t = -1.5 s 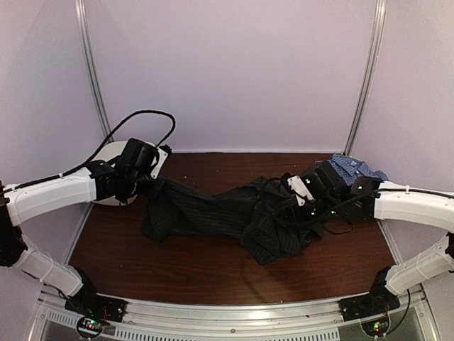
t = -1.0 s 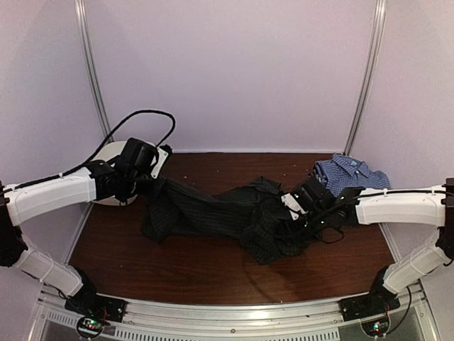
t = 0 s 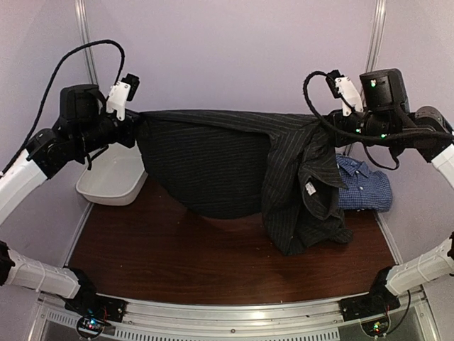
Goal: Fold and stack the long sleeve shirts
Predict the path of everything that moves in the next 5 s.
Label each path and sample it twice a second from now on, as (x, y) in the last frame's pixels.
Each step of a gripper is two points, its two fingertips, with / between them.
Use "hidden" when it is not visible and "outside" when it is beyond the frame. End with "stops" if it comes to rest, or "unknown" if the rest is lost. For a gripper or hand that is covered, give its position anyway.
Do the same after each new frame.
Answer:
dark pinstriped long sleeve shirt: (248, 169) (238, 168) (227, 167) (237, 158) (247, 124) (240, 140) (239, 182) (240, 208) (243, 207) (250, 205) (252, 206)
robot's left gripper: (144, 117)/(144, 117) (95, 81)/(95, 81) (65, 69)/(65, 69) (114, 70)/(114, 70) (109, 50)/(109, 50) (56, 58)/(55, 58) (131, 93)/(131, 93) (168, 155)/(168, 155) (172, 146)/(177, 147) (157, 150)/(178, 152) (186, 182)/(204, 185)
robot's right gripper: (324, 123)/(324, 123) (353, 112)/(353, 112) (390, 91)/(390, 91) (357, 85)/(357, 85) (354, 67)/(354, 67) (393, 66)/(393, 66) (348, 102)/(348, 102) (297, 166)/(297, 166) (290, 158)/(294, 157) (301, 154)/(320, 149) (293, 180)/(313, 175)

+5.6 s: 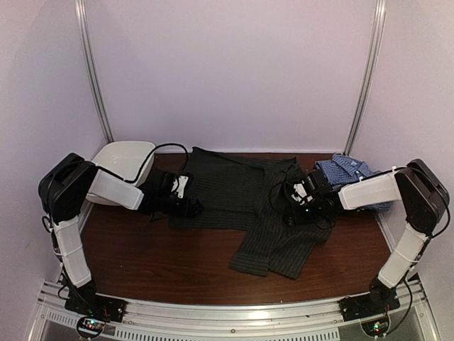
dark pinstriped long sleeve shirt: (252, 206) (248, 224) (245, 228) stops
robot's left gripper: (189, 207)/(203, 210) (168, 229)/(181, 232) (162, 218)/(176, 221) (165, 218)/(181, 221) (166, 219)/(182, 222) (165, 225)/(180, 228) (163, 230)/(178, 232) stops
robot's right gripper: (283, 219)/(300, 217) (282, 239)/(298, 237) (280, 205)/(300, 203) (278, 215)/(297, 208) (283, 222)/(293, 217) (305, 205)/(308, 204) (323, 188)/(337, 185) (286, 207)/(301, 204) (264, 216)/(277, 214) (269, 205)/(283, 204) (261, 223)/(268, 222)

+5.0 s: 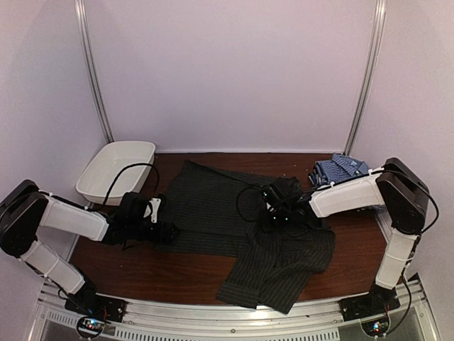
dark pinstriped long sleeve shirt: (246, 228) (247, 224) (248, 220) (248, 220) (248, 220) (249, 220) (249, 219) (246, 223) stops
robot's left gripper: (164, 229)/(180, 232) (164, 229)/(180, 232) (165, 229)/(180, 232) (167, 229)/(182, 232) (167, 229)/(183, 233) (170, 228)/(184, 230) (172, 232)/(184, 234) (160, 242)/(171, 241) (146, 231)/(164, 229) (159, 230)/(178, 232) (165, 231)/(183, 233)
robot's right gripper: (261, 223)/(268, 222) (271, 160)/(271, 160) (281, 154)/(294, 153) (275, 182)/(295, 180) (273, 196)/(282, 194) (282, 170)/(282, 170) (296, 138)/(303, 138) (295, 163)/(315, 160) (267, 199)/(284, 190) (282, 204)/(290, 198) (313, 186)/(315, 185)

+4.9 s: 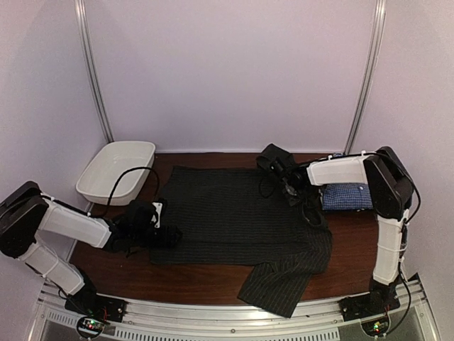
dark pinstriped long sleeve shirt: (244, 224) (246, 222) (244, 224) (238, 226) (239, 225) (239, 225) (235, 227) stops
robot's left gripper: (163, 232)/(182, 235) (165, 230)/(183, 233) (160, 235)/(177, 235) (144, 236)/(163, 235) (161, 233)/(180, 234) (159, 234)/(177, 234) (153, 236)/(172, 236) (151, 231)/(171, 232) (149, 234)/(168, 235) (151, 217)/(172, 220) (150, 208)/(172, 210)
robot's right gripper: (303, 194)/(304, 193) (318, 158)/(327, 155) (301, 170)/(312, 167) (284, 189)/(293, 187) (293, 176)/(303, 175) (297, 176)/(306, 176) (287, 185)/(297, 184) (294, 215)/(304, 214) (295, 218)/(309, 217) (270, 248)/(289, 236) (254, 315)/(267, 294)

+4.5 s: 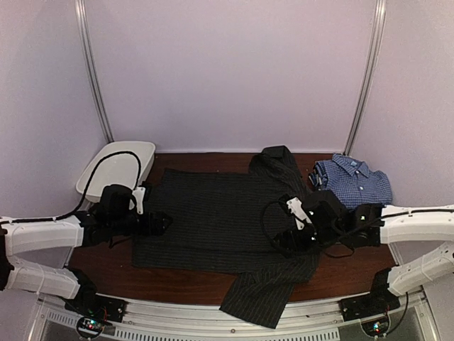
dark pinstriped long sleeve shirt: (233, 227) (234, 227) (234, 227) (235, 227) (237, 217) (239, 212) (240, 211) (240, 211) (240, 210) (241, 208) (248, 201)
robot's left gripper: (151, 217)/(172, 220) (150, 207)/(172, 210) (149, 210)/(171, 212) (149, 213)/(170, 215) (149, 212)/(171, 215) (150, 213)/(171, 216) (152, 220)/(173, 224) (152, 219)/(173, 222) (152, 218)/(173, 222) (168, 210)/(186, 217) (197, 186)/(208, 200)
robot's right gripper: (271, 244)/(290, 233) (255, 313)/(268, 292) (247, 321)/(256, 303) (256, 308)/(256, 308) (269, 229)/(269, 229) (286, 209)/(297, 205) (265, 233)/(285, 221) (253, 273)/(270, 260) (269, 232)/(269, 232) (307, 161)/(307, 161) (321, 118)/(321, 118)

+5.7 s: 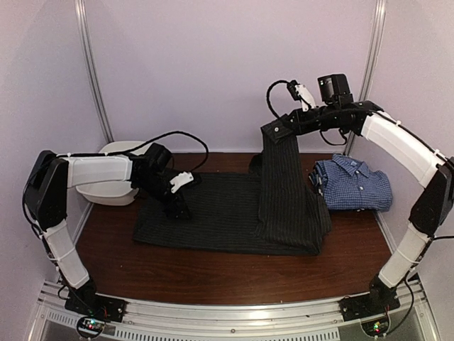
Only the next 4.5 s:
dark pinstriped long sleeve shirt: (243, 201) (246, 196) (249, 191) stops
robot's left gripper: (183, 202)/(191, 218) (167, 216)/(177, 228) (176, 213)/(183, 226) (195, 211)/(196, 221) (202, 223)/(201, 230) (201, 228)/(200, 231) (196, 221)/(196, 222) (193, 217)/(193, 217) (193, 216)/(193, 216) (201, 224)/(201, 224)
robot's right gripper: (285, 123)/(285, 123) (300, 106)/(300, 106) (317, 87)/(317, 87) (319, 90)/(319, 90) (323, 88)/(323, 88) (327, 88)/(327, 88) (329, 89)/(329, 89) (328, 91)/(328, 91) (319, 105)/(319, 105) (327, 97)/(327, 97)

